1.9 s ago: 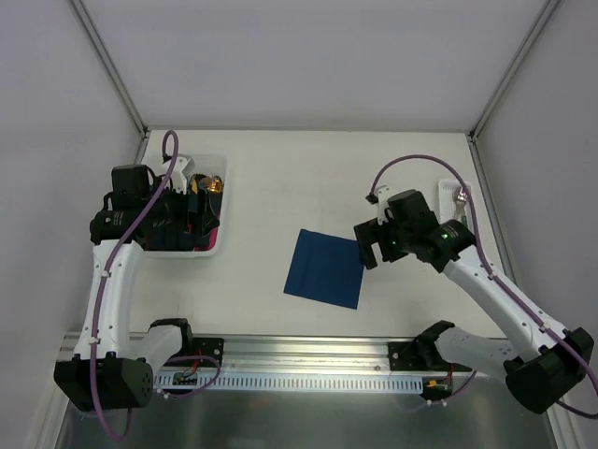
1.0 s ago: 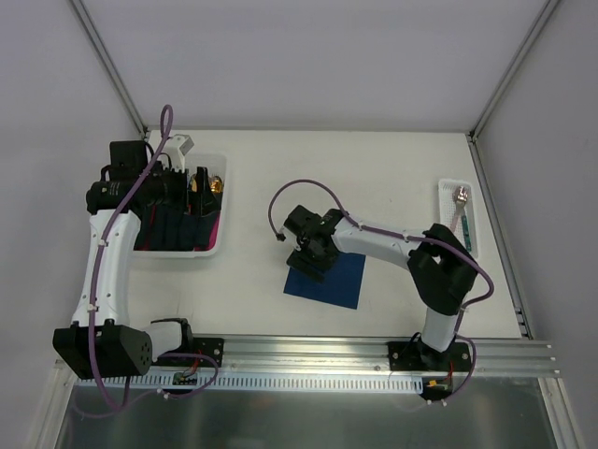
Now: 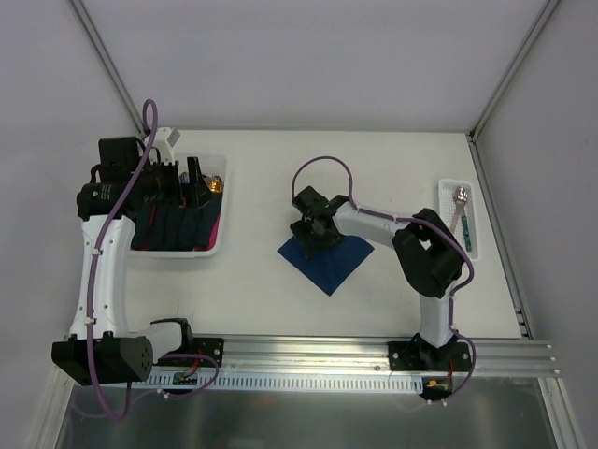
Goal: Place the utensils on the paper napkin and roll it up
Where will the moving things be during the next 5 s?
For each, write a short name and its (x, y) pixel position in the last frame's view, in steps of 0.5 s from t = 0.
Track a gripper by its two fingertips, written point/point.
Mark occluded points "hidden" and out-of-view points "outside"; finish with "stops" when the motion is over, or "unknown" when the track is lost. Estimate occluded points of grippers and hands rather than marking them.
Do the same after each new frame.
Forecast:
dark blue paper napkin: (326, 254) (331, 240) stops
pink-handled fork: (457, 216) (457, 216) (457, 216) (457, 216) (457, 216) (457, 216) (457, 215) (457, 215) (457, 215) (457, 214) (423, 191)
robot's left gripper: (182, 193)/(213, 195) (182, 193)/(213, 195) (181, 193)/(212, 195) (186, 195)/(216, 198) (190, 205)/(218, 208) (177, 204)/(204, 202) (179, 204)/(205, 201) stops
robot's right gripper: (311, 257)/(330, 247) (313, 244)/(335, 236) (310, 224)/(335, 217) (428, 186)/(447, 191) (459, 215)/(469, 219) (452, 219)/(460, 223) (449, 223)/(457, 227) (450, 223)/(459, 227) (452, 226)/(460, 230) (455, 226)/(458, 227) (462, 196)/(465, 197)

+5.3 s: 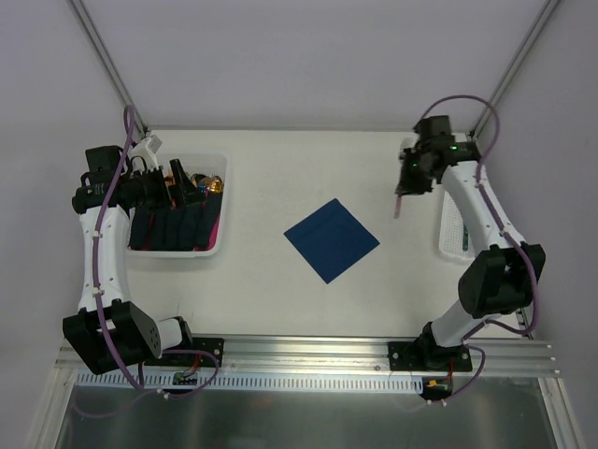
pink-handled fork: (403, 178) (338, 212) (330, 219) (331, 221) (331, 222) stops
robot's right gripper: (400, 193)/(403, 193) (328, 231)/(330, 231) (329, 228)/(331, 229) (330, 233)/(333, 233) (329, 233)/(333, 234) (323, 232)/(334, 234) (367, 174)/(385, 178) (472, 199)/(480, 202) (463, 220)/(470, 222) (461, 215)/(473, 218) (464, 215)/(466, 215)

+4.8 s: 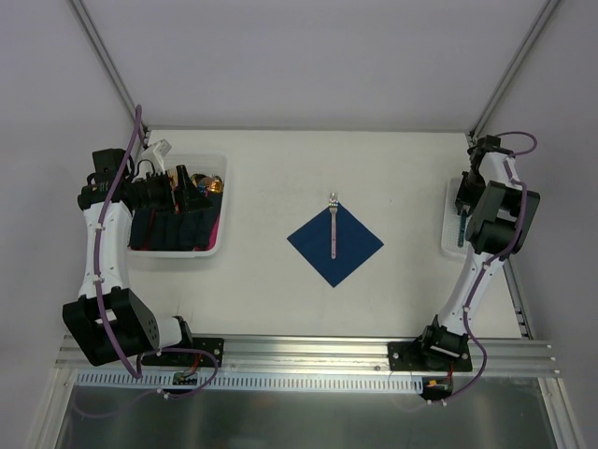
green-handled spoon: (464, 215) (464, 213) (418, 179) (355, 216) (341, 225) stops
robot's left gripper: (190, 204)/(211, 202) (190, 205)/(211, 202) (182, 203)/(206, 201) (182, 200)/(207, 196) (182, 200)/(207, 196) (182, 201)/(208, 197) (183, 201)/(209, 197) (184, 201)/(209, 197) (215, 194)/(238, 209) (312, 270)/(311, 280) (333, 292)/(331, 300)
robot's right gripper: (462, 214)/(469, 216) (466, 213)/(468, 213) (419, 177)/(422, 178) (342, 221)/(344, 221) (341, 221)/(343, 222) (340, 221)/(342, 222) (340, 222)/(342, 223) (337, 223)/(342, 223) (332, 199)/(346, 203) (393, 210)/(406, 217) (399, 239)/(411, 245)

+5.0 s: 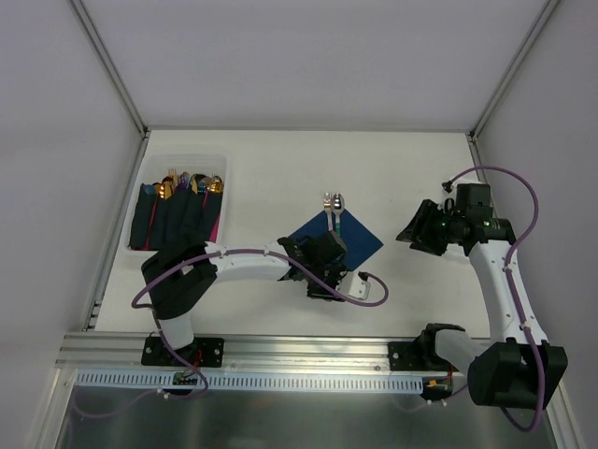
dark blue paper napkin: (335, 244) (335, 244) (335, 244) (335, 244) (335, 250) (336, 256) stops
pink-handled fork: (330, 225) (330, 225) (330, 225) (330, 225) (330, 231) (330, 237) (330, 242) stops
green-handled spoon: (338, 225) (338, 225) (338, 225) (338, 225) (338, 231) (338, 238) (338, 243) stops
robot's left gripper: (334, 292)/(332, 300) (339, 290)/(337, 297) (336, 283)/(334, 290) (336, 283)/(334, 291) (338, 287)/(338, 288) (339, 306)/(339, 307) (344, 294)/(344, 294) (344, 268)/(344, 268) (339, 263)/(339, 263) stops
robot's right gripper: (399, 239)/(411, 245) (400, 241)/(412, 248) (401, 240)/(412, 247) (400, 240)/(411, 247) (400, 240)/(411, 246) (400, 241)/(410, 247) (399, 242)/(409, 248) (395, 256)/(403, 262) (378, 269)/(380, 270) (357, 268)/(358, 269) (347, 272)/(347, 273)

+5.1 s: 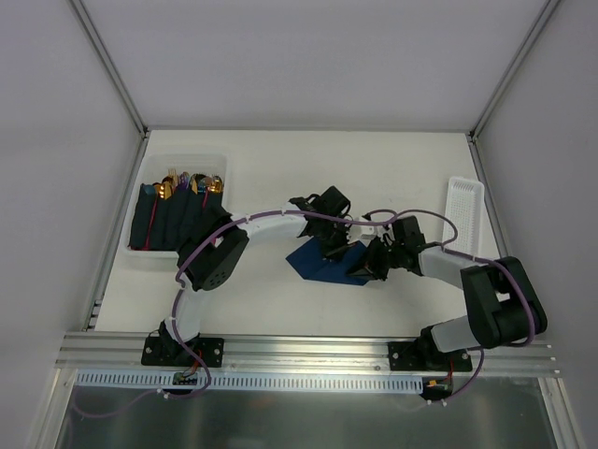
robot's left gripper: (341, 260)/(341, 260) (340, 256)/(340, 258) (330, 245)/(332, 250) (331, 277)/(332, 278) (325, 274)/(326, 274) stops
robot's right gripper: (347, 273)/(347, 273) (345, 275)/(345, 275) (345, 275)/(345, 275) (345, 275)/(345, 275) (346, 276)/(346, 276) (350, 274)/(350, 274) (345, 270)/(345, 270) (342, 279)/(342, 279) (348, 280)/(349, 280) (362, 282)/(363, 283) (350, 264)/(352, 265)

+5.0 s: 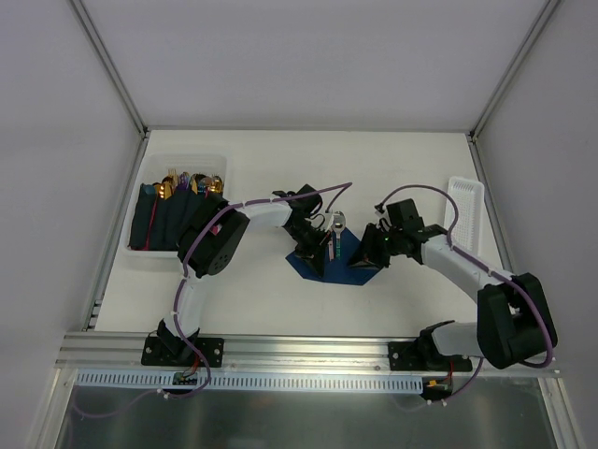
robot's left gripper: (322, 275)/(322, 275) (322, 274)/(322, 274) (326, 270)/(327, 271) (320, 273)/(321, 274) (308, 271)/(310, 271) (322, 250)/(324, 250) (331, 253)/(332, 254) (334, 258)/(336, 258) stops
robot's right gripper: (348, 264)/(351, 265) (343, 275)/(345, 276) (343, 276)/(344, 277) (343, 276)/(344, 277) (342, 274)/(343, 275) (341, 263)/(342, 263) (342, 261)/(344, 262) (342, 262)/(344, 262) (346, 254)/(350, 256) (359, 263)/(363, 265) (341, 262)/(342, 263)

